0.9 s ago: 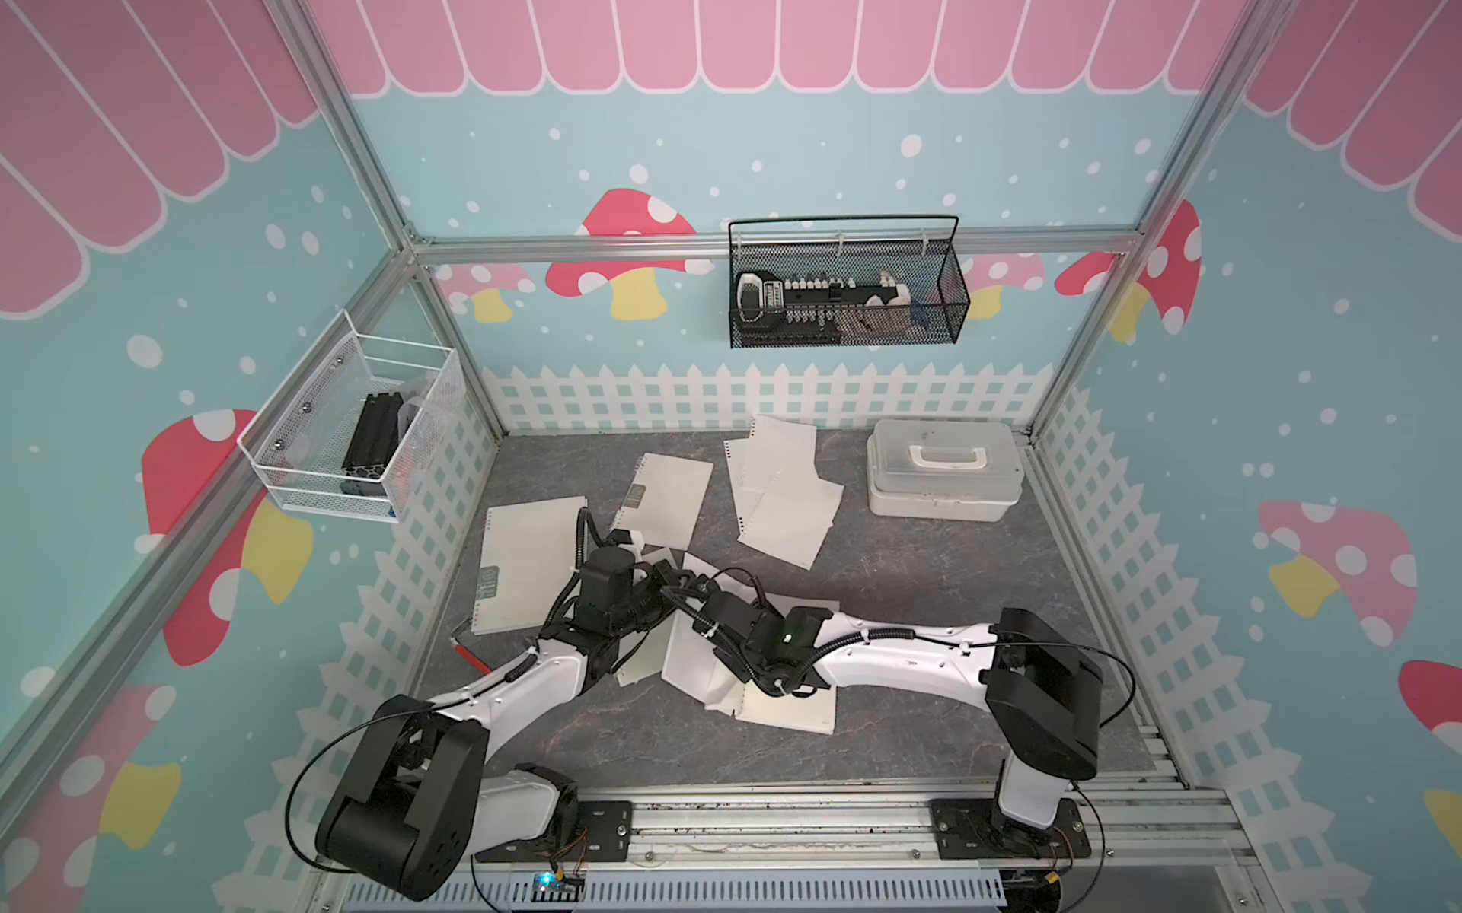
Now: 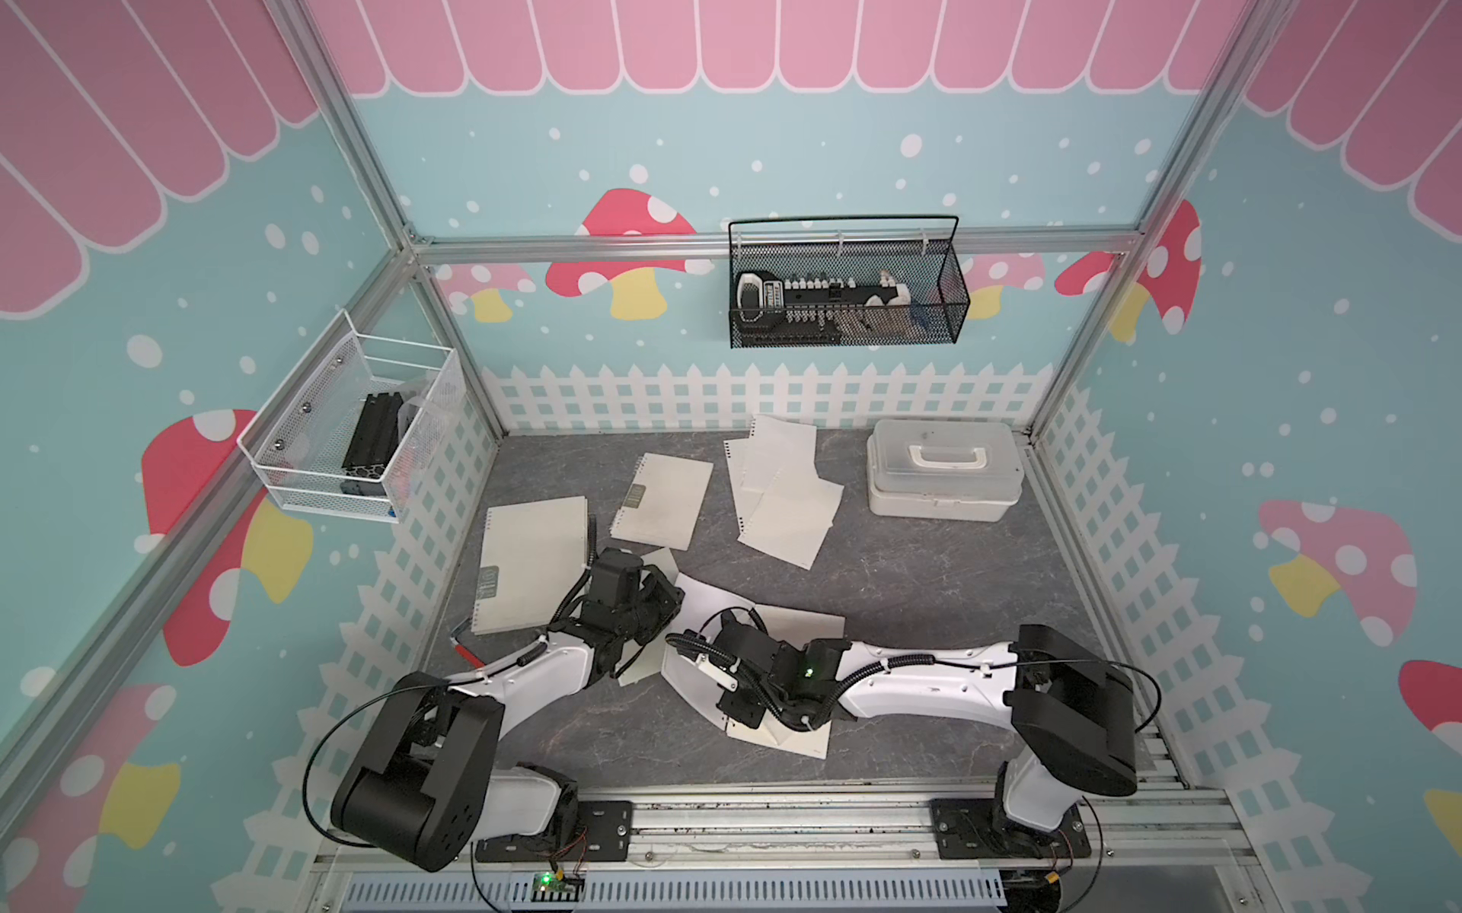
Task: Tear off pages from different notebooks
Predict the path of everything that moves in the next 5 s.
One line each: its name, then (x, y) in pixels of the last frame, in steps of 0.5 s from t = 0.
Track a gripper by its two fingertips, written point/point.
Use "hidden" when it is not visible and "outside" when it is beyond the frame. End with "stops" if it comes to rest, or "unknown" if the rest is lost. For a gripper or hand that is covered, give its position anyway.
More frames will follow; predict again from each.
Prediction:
cream spiral notebook: (758, 664) (752, 632) (745, 637) (738, 633) (747, 632) (764, 635) stops
cream notebook page: (701, 678) (720, 717) (731, 737) (781, 603) (777, 515) (792, 520) stops
robot's left gripper: (681, 593)/(682, 592) (669, 585)/(670, 584) (665, 582)/(666, 582) (661, 572)/(662, 571) (667, 564)/(670, 561) (754, 557)/(768, 548) (711, 556)/(735, 538) (585, 585)/(624, 553) (557, 604)/(596, 567) (509, 626)/(561, 587) (514, 606)/(573, 586)
robot's right gripper: (722, 683)/(722, 682) (734, 733)/(734, 732) (764, 754)/(764, 753) (805, 551)/(805, 551) (796, 483)/(797, 483) (821, 501)/(857, 501) (861, 509)/(908, 507) (835, 561)/(865, 563) (816, 531)/(836, 533) (903, 567)/(963, 565) (964, 582)/(1025, 586)

